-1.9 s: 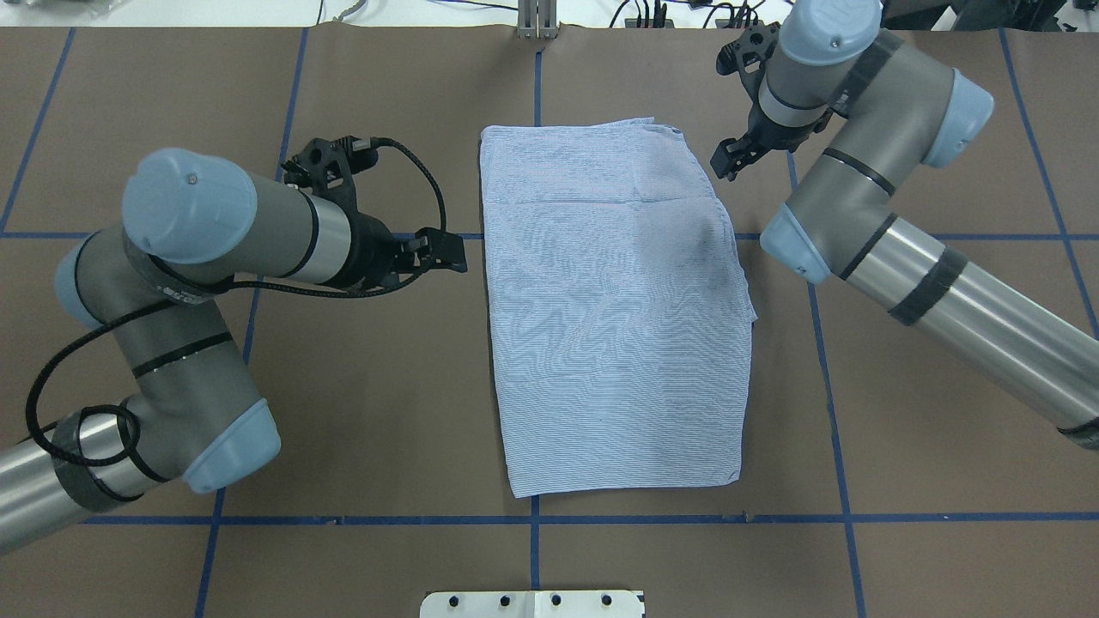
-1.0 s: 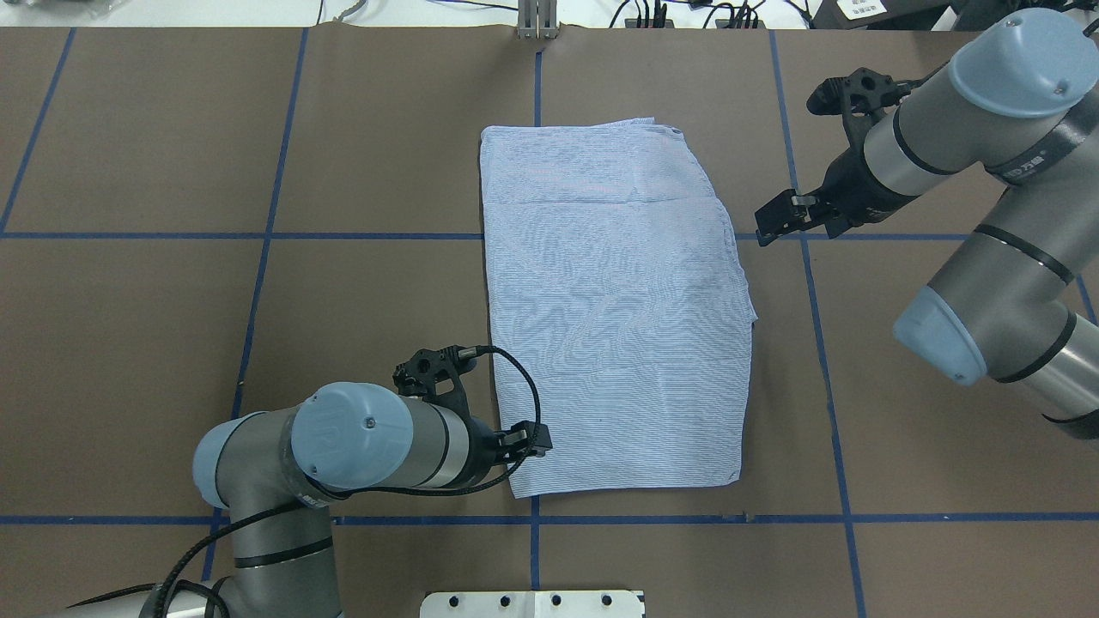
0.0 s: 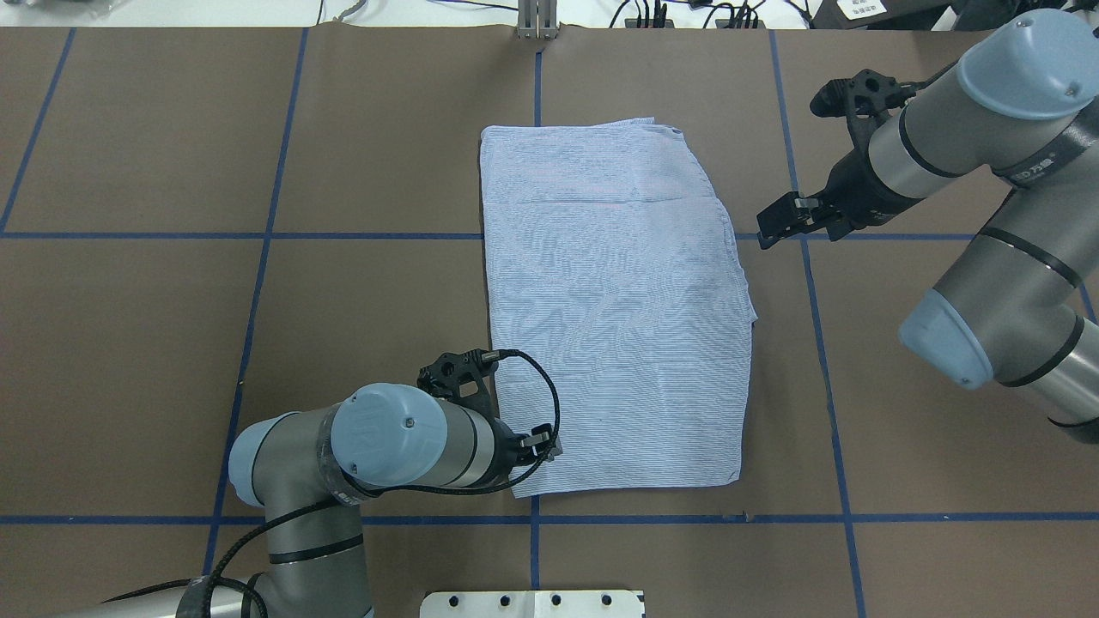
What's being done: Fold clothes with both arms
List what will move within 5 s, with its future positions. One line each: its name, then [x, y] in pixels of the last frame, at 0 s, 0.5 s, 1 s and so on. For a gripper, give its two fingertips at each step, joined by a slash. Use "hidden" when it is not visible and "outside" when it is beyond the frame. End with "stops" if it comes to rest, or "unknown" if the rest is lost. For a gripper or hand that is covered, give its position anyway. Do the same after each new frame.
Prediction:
robot's left gripper: [504, 468]/[549, 455] [508, 476]/[551, 463] [511, 476]/[549, 465] [522, 473]/[538, 468] [531, 472]/[531, 472] stops
robot's right gripper: [763, 242]/[826, 234] [763, 243]/[827, 235] [764, 243]/[827, 235] [764, 243]/[827, 235] [764, 245]/[828, 239] [718, 286]/[785, 294] [663, 348]/[729, 373] [655, 389]/[716, 421] [674, 413]/[736, 445] [671, 438]/[733, 467] [669, 445]/[731, 474]

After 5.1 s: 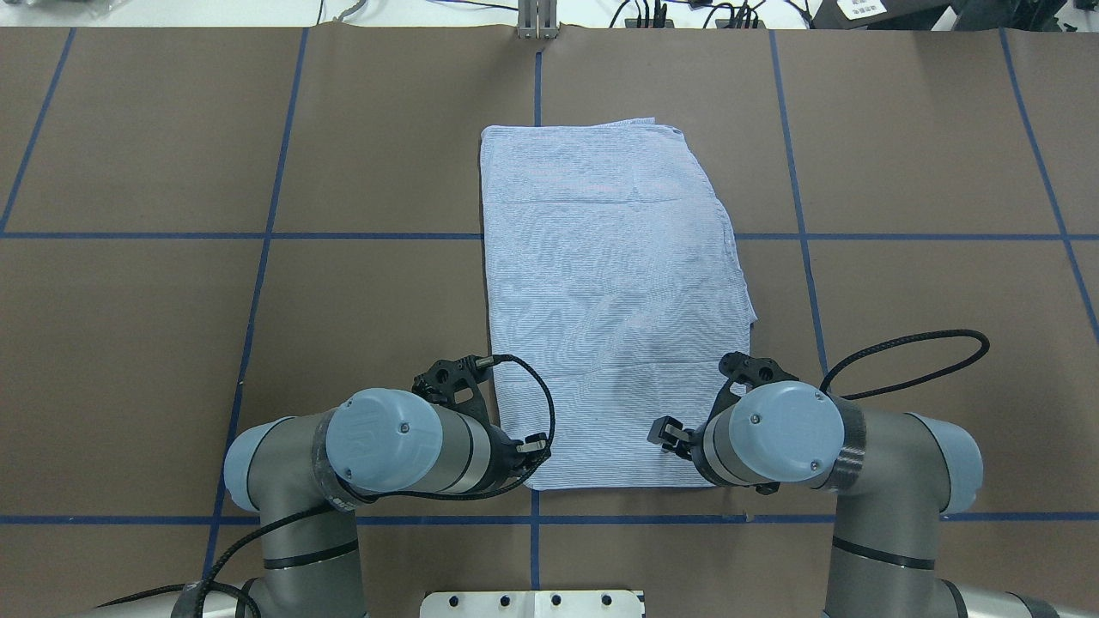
light blue striped shirt: [615, 309] [615, 309] [615, 309] [615, 309] [615, 309] [615, 309] [615, 309] [607, 320] [593, 353] [585, 404] [578, 440]
robot's left gripper: [525, 466]/[525, 466] [526, 466]/[526, 466] [527, 467]/[527, 467] [528, 466]/[528, 466] [527, 466]/[528, 466] [527, 466]/[527, 466] [530, 466]/[530, 466] [535, 474]/[535, 474] [516, 499]/[517, 499] [484, 547]/[484, 546] [466, 587]/[466, 587]
robot's right gripper: [669, 445]/[731, 474] [668, 442]/[729, 470] [667, 441]/[729, 469] [669, 441]/[727, 467] [684, 444]/[709, 455] [686, 445]/[702, 453] [684, 438]/[687, 440] [672, 443]/[675, 444] [671, 473]/[674, 475] [674, 545]/[678, 546] [667, 602]/[670, 603]

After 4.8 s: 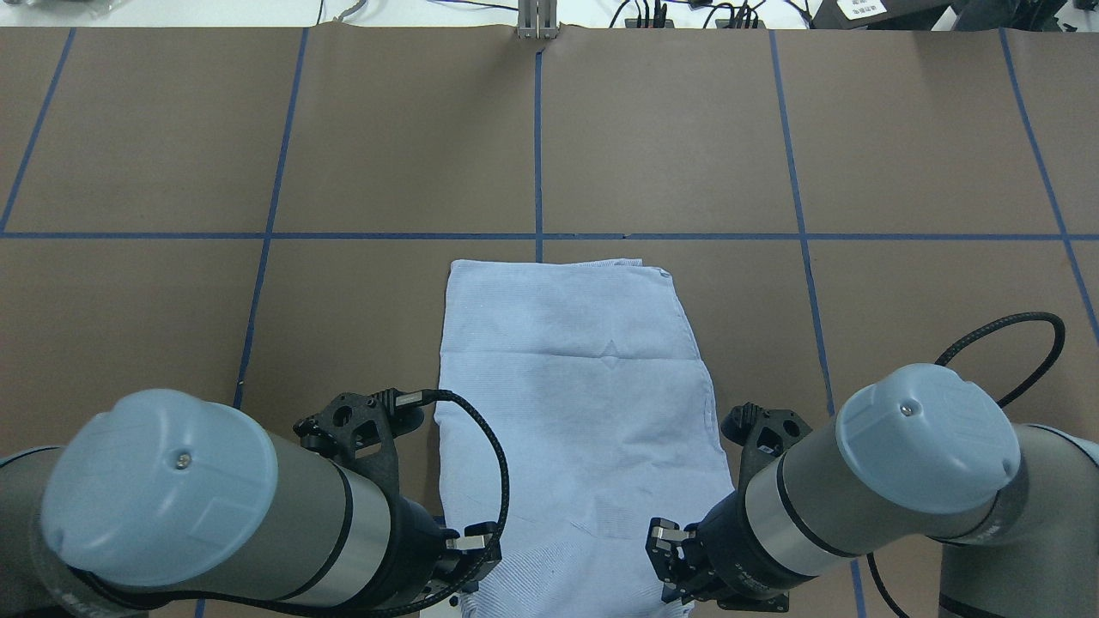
light blue striped shirt: [580, 439] [574, 441] [574, 411] [577, 385] [579, 380] [577, 369] [577, 366] [574, 358] stops
robot's left gripper: [472, 576]/[473, 576] [465, 583]/[465, 582] [452, 471]/[452, 470] [461, 368]/[461, 368] [462, 338]/[462, 338] [461, 326]/[461, 326] [466, 316]/[468, 315] [417, 273]/[468, 254] [376, 251]/[440, 228] [287, 195]/[358, 183] [107, 134]/[181, 141]
robot's right gripper: [668, 589]/[672, 591] [663, 556]/[666, 557] [643, 413]/[646, 415] [638, 340]/[641, 342] [631, 308]/[634, 309] [621, 286]/[624, 287] [619, 284]/[629, 287] [603, 253]/[655, 271] [603, 226]/[668, 245] [736, 166]/[802, 173] [925, 154]/[994, 137]

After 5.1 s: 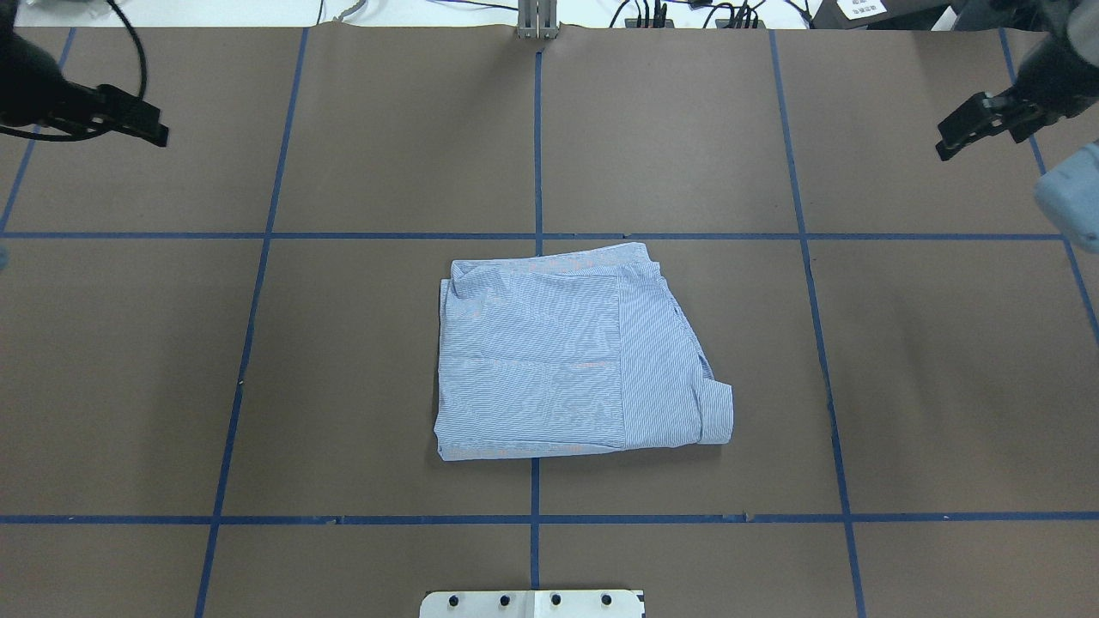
robot's left gripper: [80, 130]/[155, 140] outside outside outside outside outside stops
robot's right gripper: [946, 154]/[1014, 137] outside outside outside outside outside outside outside outside outside outside

